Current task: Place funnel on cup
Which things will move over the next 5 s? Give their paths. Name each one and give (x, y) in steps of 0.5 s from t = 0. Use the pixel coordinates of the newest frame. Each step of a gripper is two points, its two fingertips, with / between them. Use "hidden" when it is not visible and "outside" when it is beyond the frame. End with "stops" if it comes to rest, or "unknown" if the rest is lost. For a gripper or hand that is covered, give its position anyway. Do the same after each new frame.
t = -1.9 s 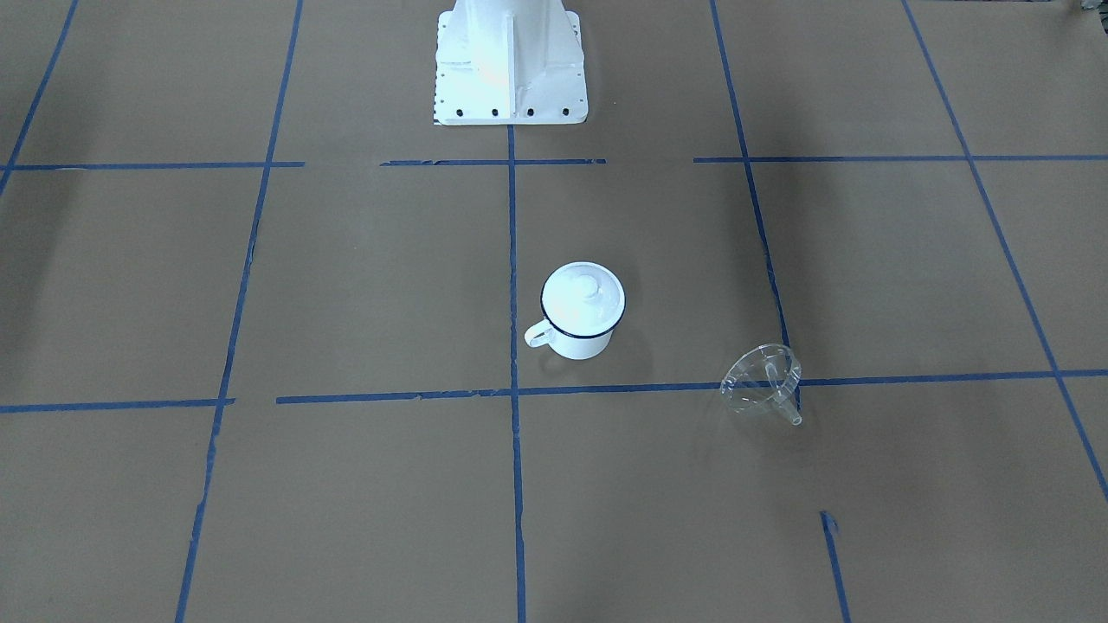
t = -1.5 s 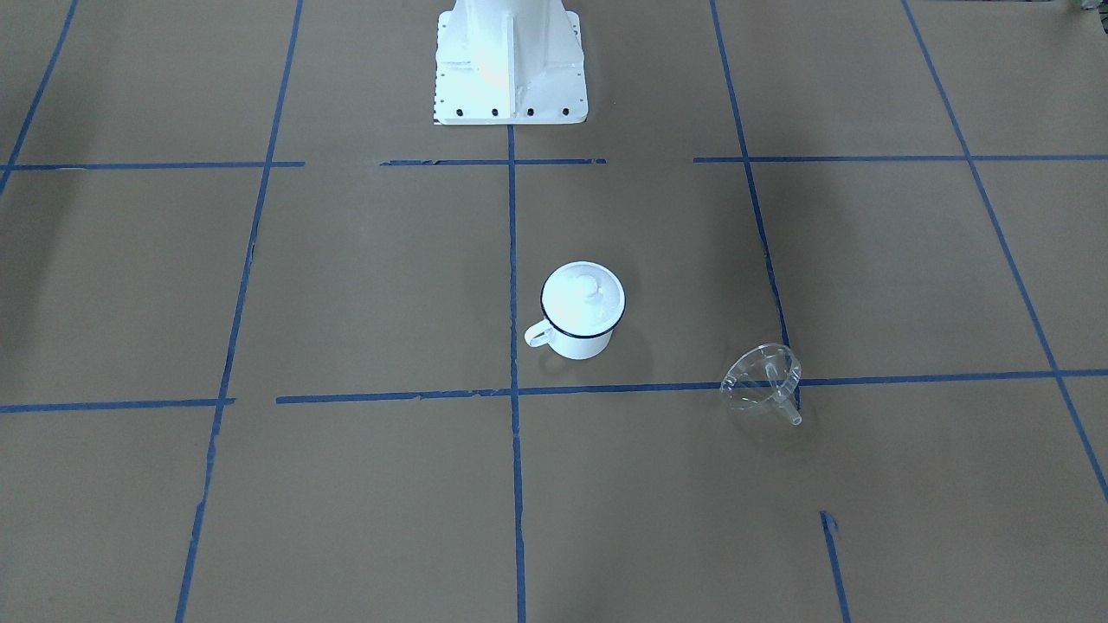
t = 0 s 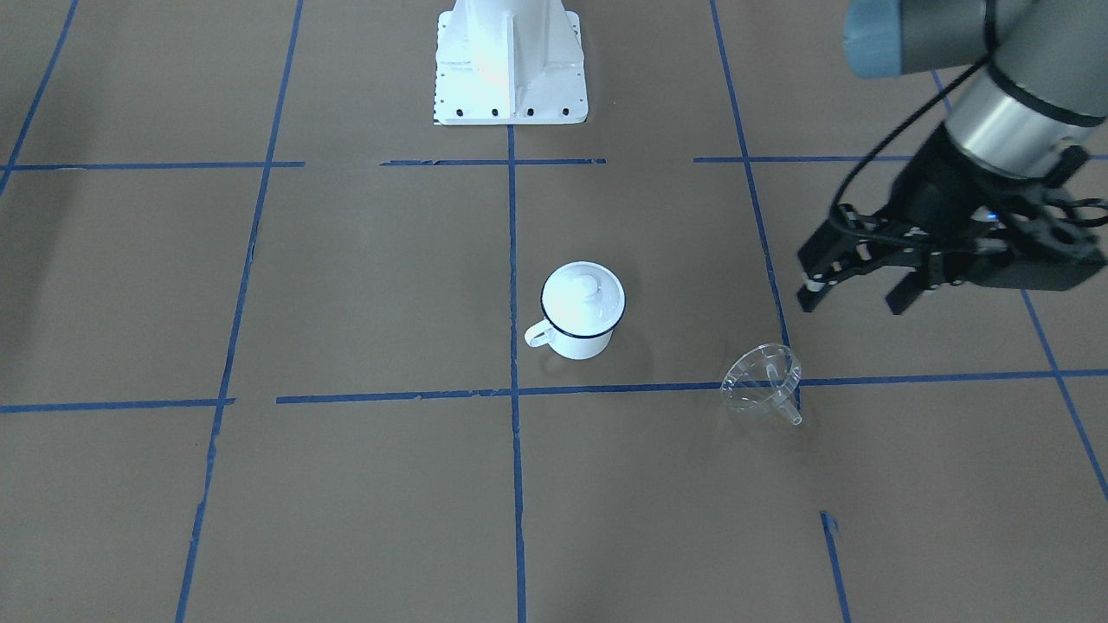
white round lid: (583, 291) (583, 291) (583, 291) (583, 291) (583, 291) (583, 291) (583, 291) (583, 291) (585, 276) (586, 256) (590, 241)
robot's left gripper: (814, 302)/(734, 306) (657, 304)/(584, 323) (625, 296)/(557, 316) (626, 282)/(559, 299) (625, 285)/(558, 300) (615, 280)/(550, 294) (613, 281)/(554, 294) (610, 283)/(559, 295) (595, 287)/(572, 293) (597, 255)/(572, 261) (606, 200)/(581, 204)

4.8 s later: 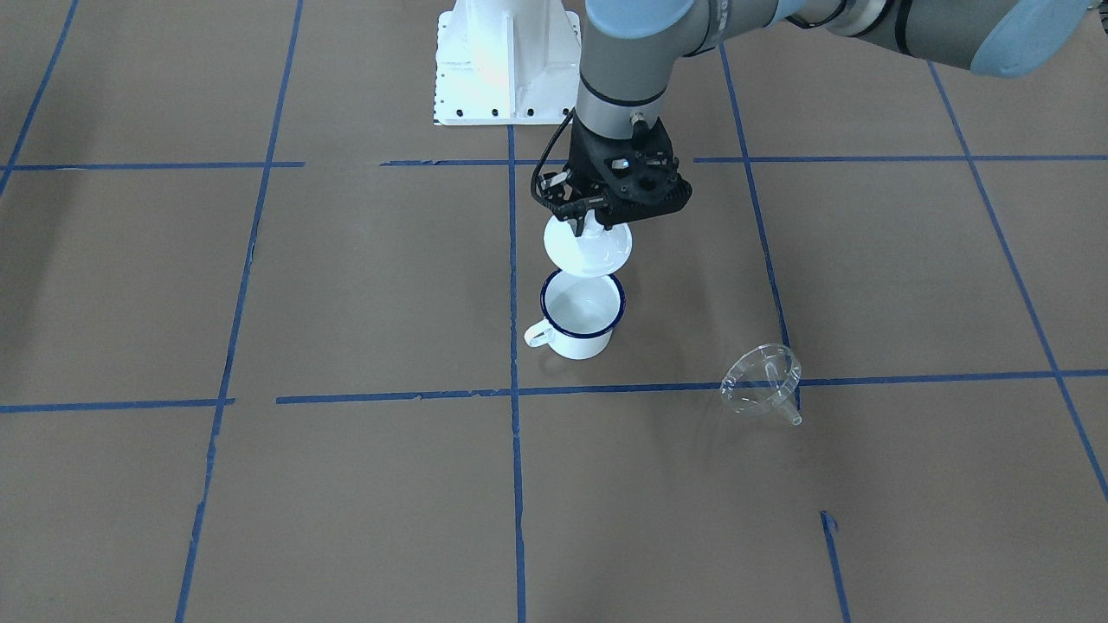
white round lid: (587, 244) (594, 236) (602, 228) stops
robot's left gripper: (605, 216)/(580, 221) (604, 193)/(581, 199) (614, 211)/(594, 216) (614, 212)/(594, 217) (615, 212)/(594, 217) (646, 211)/(589, 223) (722, 244)/(665, 269) (746, 285)/(728, 331) (746, 329)/(763, 371) (762, 356)/(789, 389) (765, 374)/(792, 404)

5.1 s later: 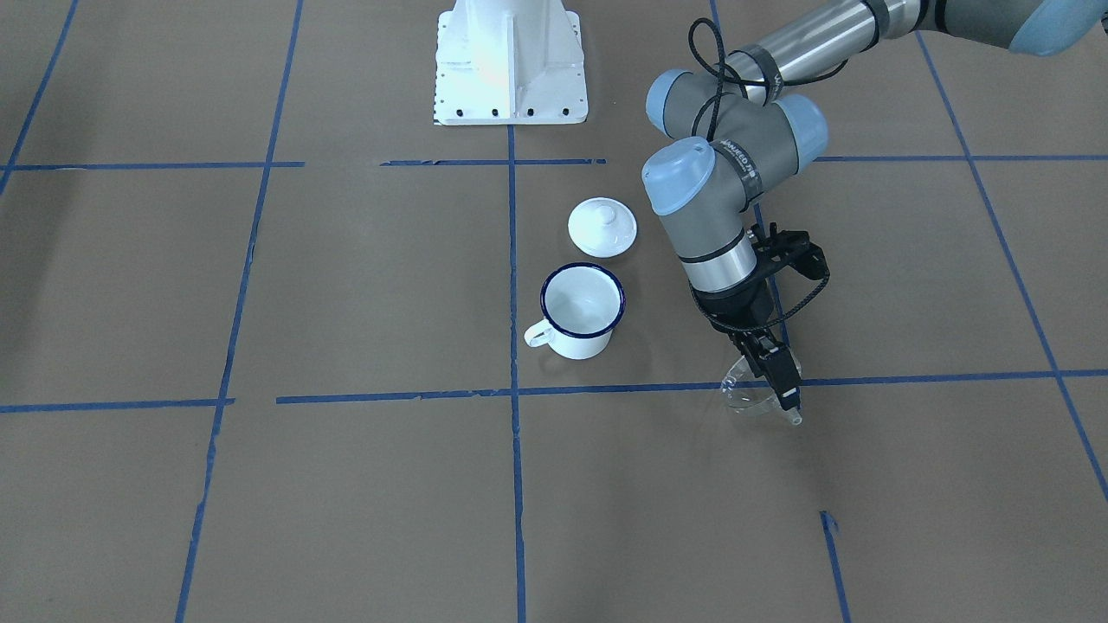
clear funnel: (762, 382) (761, 374) (760, 365) (747, 346) (712, 309) (677, 272) (658, 238) (655, 223) (653, 208) (630, 238) (602, 277)
robot's left gripper: (765, 377)/(791, 407) (771, 391)/(788, 410) (777, 398)/(778, 399) (752, 343)/(752, 344) (692, 297)/(692, 298) (655, 267)/(655, 269) (639, 232)/(638, 233) (632, 217)/(631, 218) (622, 207)/(620, 209) (584, 230)/(582, 232) (556, 279)/(553, 281)

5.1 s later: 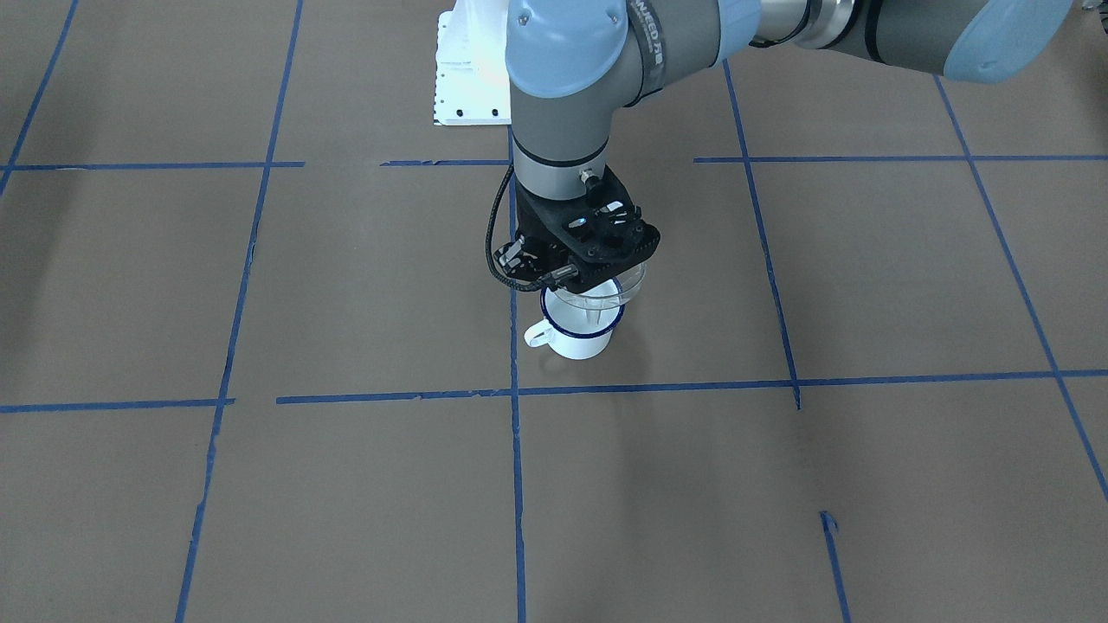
clear funnel: (597, 284) (590, 290) (585, 286) (581, 275) (579, 269) (580, 280) (582, 290) stops
robot's left gripper: (554, 287)/(551, 289) (551, 301)/(549, 302) (544, 281)/(541, 283) (536, 265)/(534, 266) (543, 262)/(538, 264) (567, 252)/(518, 274) (628, 234)/(560, 248) (824, 248)/(747, 245) (1104, 263)/(1021, 250) outside outside

